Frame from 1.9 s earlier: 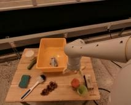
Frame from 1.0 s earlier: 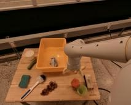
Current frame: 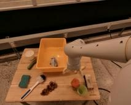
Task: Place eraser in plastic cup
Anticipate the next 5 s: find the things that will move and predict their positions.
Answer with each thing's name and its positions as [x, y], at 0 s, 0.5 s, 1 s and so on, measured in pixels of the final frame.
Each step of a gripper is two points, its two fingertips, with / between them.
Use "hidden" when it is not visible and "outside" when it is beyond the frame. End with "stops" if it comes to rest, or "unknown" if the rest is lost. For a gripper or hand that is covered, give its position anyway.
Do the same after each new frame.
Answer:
robot's right gripper: [64, 72]/[80, 74] [64, 72]/[80, 74] [55, 72]/[71, 73] [38, 73]/[55, 72] [33, 74]/[51, 71] [45, 67]/[61, 65] [61, 68]/[76, 67] [70, 69]/[84, 69] [77, 70]/[91, 70] [80, 73]/[94, 74] [81, 76]/[94, 77]

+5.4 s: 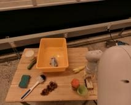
beige and black board eraser: [88, 82] [89, 81] [90, 78] [92, 77] [92, 79] [90, 82] [86, 85] [83, 86] [82, 86] stops
robot's right gripper: [84, 77]/[90, 77] [87, 77]/[88, 77] [90, 74]/[91, 74] [93, 73]/[94, 73] [95, 75]/[96, 75] [94, 78]/[95, 79] [88, 82]/[89, 82] [85, 82]/[86, 83] [85, 82]/[87, 82] [82, 80]/[93, 82] [79, 80]/[95, 83]

